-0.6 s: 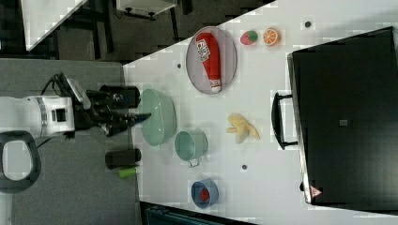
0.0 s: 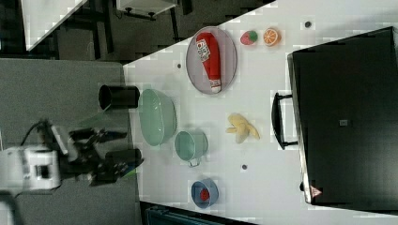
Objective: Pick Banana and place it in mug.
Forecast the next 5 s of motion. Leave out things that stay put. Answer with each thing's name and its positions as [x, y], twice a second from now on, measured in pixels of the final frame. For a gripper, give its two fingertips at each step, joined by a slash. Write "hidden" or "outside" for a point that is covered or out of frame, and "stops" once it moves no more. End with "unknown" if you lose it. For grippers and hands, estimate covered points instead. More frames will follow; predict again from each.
yellow peeled toy banana: [242, 127] [242, 127] [242, 127] [242, 127] [239, 125] [225, 117] [197, 120] [159, 132] [161, 138] [173, 142] [185, 146]
black robot gripper: [127, 134]/[144, 160] [174, 135]/[188, 151] [221, 135]/[232, 142] [242, 132]/[250, 134] [245, 130]/[249, 131] [230, 123]/[234, 123] [202, 127]/[206, 127] [163, 140]/[168, 140] [158, 144]/[165, 146] [161, 145]/[171, 151] [164, 147]/[177, 156]

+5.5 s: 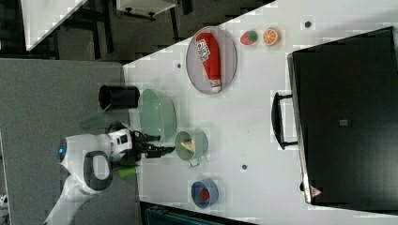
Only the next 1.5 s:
black robot gripper: [161, 138]/[175, 149] [150, 135]/[165, 153] [140, 132]/[155, 158] [131, 130]/[147, 162]

